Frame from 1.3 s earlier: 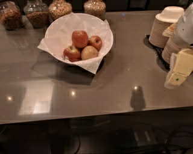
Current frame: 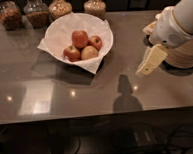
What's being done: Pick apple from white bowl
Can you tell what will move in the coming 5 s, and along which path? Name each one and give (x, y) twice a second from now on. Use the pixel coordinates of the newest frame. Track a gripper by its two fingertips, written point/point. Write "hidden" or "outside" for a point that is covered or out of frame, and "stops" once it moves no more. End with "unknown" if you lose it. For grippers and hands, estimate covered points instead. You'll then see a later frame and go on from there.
robot gripper: (139, 74)/(144, 31) (121, 65)/(130, 24) (105, 57)/(115, 18) (92, 52)/(103, 14) (85, 50)/(96, 12) (82, 49)/(91, 13) (78, 49)/(86, 14) (75, 52)/(83, 18) (75, 54)/(82, 22) (74, 55)/(80, 27) (74, 52)/(78, 31)

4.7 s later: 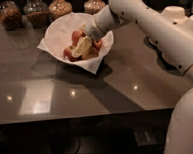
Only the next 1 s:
robot gripper: (74, 55)/(79, 29) (74, 52)/(78, 31) (73, 49)/(78, 32)

